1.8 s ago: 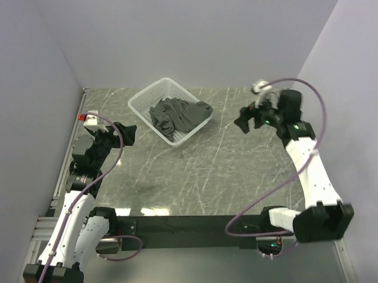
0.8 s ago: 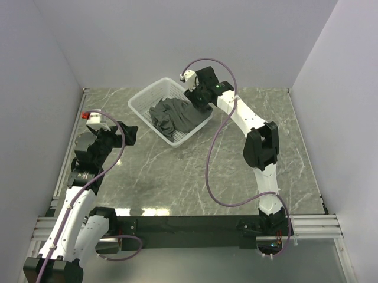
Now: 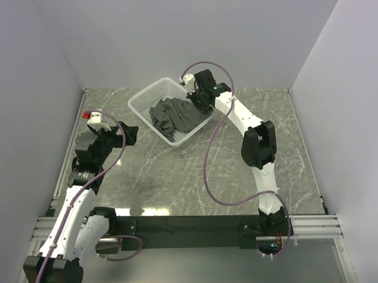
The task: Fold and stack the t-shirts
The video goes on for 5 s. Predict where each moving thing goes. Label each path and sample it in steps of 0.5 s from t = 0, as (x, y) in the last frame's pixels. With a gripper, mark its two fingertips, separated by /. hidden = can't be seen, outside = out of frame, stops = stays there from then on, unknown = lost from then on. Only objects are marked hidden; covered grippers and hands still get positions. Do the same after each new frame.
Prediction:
white plastic basket: (170, 112) (170, 112) (170, 112) (170, 112) (170, 112) (170, 112) (170, 112) (170, 112) (170, 112) (165, 114) (151, 118)
dark grey t-shirt: (178, 116) (213, 104) (256, 99) (271, 114) (247, 123) (245, 147) (245, 162) stops
robot's left gripper: (118, 127)/(137, 127) (118, 127)/(137, 127) (118, 127)/(137, 126) (118, 126)/(137, 127) (119, 126)/(137, 127) (120, 126)/(138, 127) (123, 128)/(141, 127) (143, 139)/(154, 131) (152, 137)/(164, 128) (147, 128)/(152, 126) (113, 126)/(118, 124)
robot's right gripper: (197, 108)/(197, 108) (206, 74)/(206, 74) (296, 34)/(296, 34) (271, 63)/(271, 63) (283, 73)/(283, 73) (271, 124)/(271, 124) (255, 135)/(272, 128) (240, 152)/(252, 143) stops

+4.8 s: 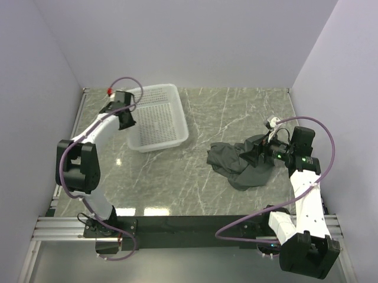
white plastic basket: (156, 118) (142, 117) (139, 117) (139, 117) (127, 116) (104, 114) (100, 114) stops
robot's left gripper: (125, 126)/(129, 124) (92, 115)/(100, 111) (118, 101)/(134, 95) (155, 114)/(171, 112) (153, 116)/(157, 116) (123, 118)/(132, 118) (121, 104)/(140, 103) (134, 125)/(153, 128) (136, 124)/(156, 129) (137, 125)/(157, 129) (154, 129)/(169, 139)
robot's right gripper: (240, 154)/(252, 143) (240, 155)/(251, 143) (240, 155)/(251, 143) (240, 155)/(251, 144) (240, 155)/(251, 144) (240, 155)/(251, 144) (241, 155)/(253, 144) (237, 150)/(246, 141) (229, 152)/(238, 147) (231, 148)/(231, 148) (213, 142)/(213, 142)

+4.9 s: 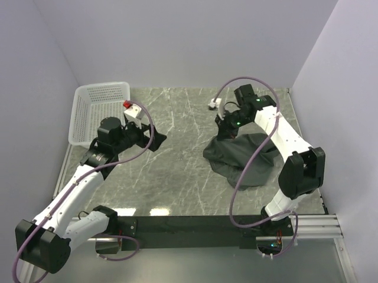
dark grey t-shirt: (243, 159) (230, 160) (230, 160) (224, 161) (216, 153) (210, 136) (205, 119) (212, 116) (224, 138) (225, 156) (228, 156)
robot's left gripper: (150, 127)/(166, 136) (176, 142)/(186, 154) (191, 148)/(200, 161) (187, 141)/(199, 154) (186, 137)/(197, 150) (194, 137)/(194, 137) (181, 86)/(181, 86) (181, 64)/(181, 64) (211, 72)/(211, 72) (221, 120)/(221, 120) (212, 95)/(222, 100)
robot's right gripper: (217, 139)/(217, 139) (202, 152)/(202, 152) (201, 148)/(201, 148) (205, 133)/(205, 133) (212, 129)/(212, 129) (217, 125)/(217, 125) (240, 74)/(240, 74) (271, 72)/(271, 72) (267, 93)/(267, 93) (264, 127)/(264, 127) (271, 120)/(271, 120)

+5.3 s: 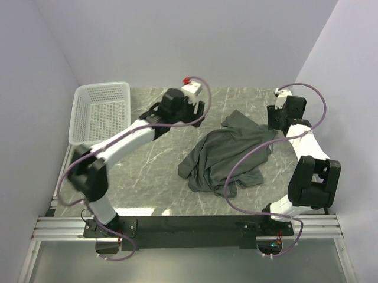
robot's left gripper: (191, 111)/(204, 118) (182, 154)/(193, 159) (184, 167)/(191, 170) (181, 170)/(191, 175) (184, 173)/(193, 176) (183, 176)/(189, 179) (184, 178)/(188, 180) (184, 170)/(184, 170) (180, 160)/(180, 160) stops
robot's right gripper: (269, 123)/(279, 122) (253, 128)/(264, 123) (249, 133)/(259, 128) (248, 134)/(258, 129) (248, 134)/(257, 130) (247, 136)/(257, 131) (247, 136)/(257, 131) (246, 137)/(255, 132) (241, 116)/(250, 112) (236, 112)/(245, 108) (233, 113)/(240, 109)

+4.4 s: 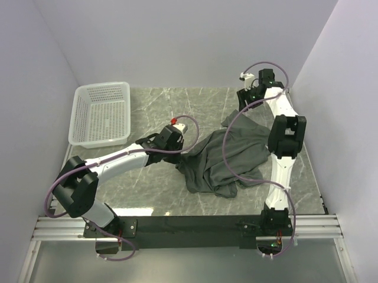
dark grey t-shirt: (229, 156) (229, 156) (229, 156) (225, 153) (214, 147) (203, 142) (202, 141) (202, 141) (202, 141) (204, 140) (206, 139)
robot's left gripper: (180, 159)/(180, 159) (180, 159)/(180, 159) (180, 159)/(180, 159) (177, 157)/(177, 157) (161, 111)/(161, 111) (153, 103)/(154, 103) (150, 95)/(162, 92) (141, 106)/(156, 104) (137, 135)/(152, 132) (150, 152)/(162, 148) (156, 172)/(167, 169)
robot's right gripper: (239, 111)/(248, 107) (232, 113)/(239, 108) (233, 116)/(239, 112) (233, 114)/(233, 114) (235, 97)/(235, 97) (234, 95)/(240, 93) (235, 106)/(241, 105) (236, 113)/(242, 112) (240, 109)/(240, 109) (251, 96)/(259, 97) (234, 158)/(236, 149)

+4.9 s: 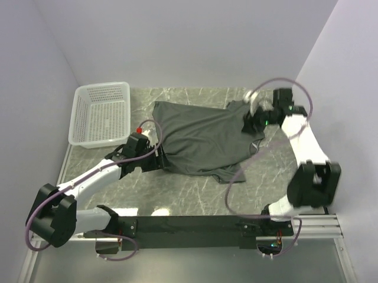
dark grey t-shirt: (206, 139) (206, 139) (206, 139) (206, 139) (206, 137) (204, 132) stops
robot's left gripper: (158, 168)/(170, 165) (153, 174)/(165, 170) (151, 175)/(164, 171) (151, 175)/(164, 171) (152, 176)/(165, 172) (157, 169)/(169, 166) (165, 169)/(174, 168) (169, 160)/(169, 160) (166, 136)/(171, 137) (155, 148)/(173, 152) (155, 171)/(170, 169)
robot's right gripper: (241, 132)/(246, 125) (234, 185)/(234, 176) (235, 182)/(236, 174) (236, 186)/(237, 179) (235, 170)/(235, 170) (242, 148)/(242, 148) (241, 139)/(241, 139) (240, 139)/(240, 139) (244, 136)/(244, 136) (248, 139)/(248, 139) (248, 139)/(248, 139)

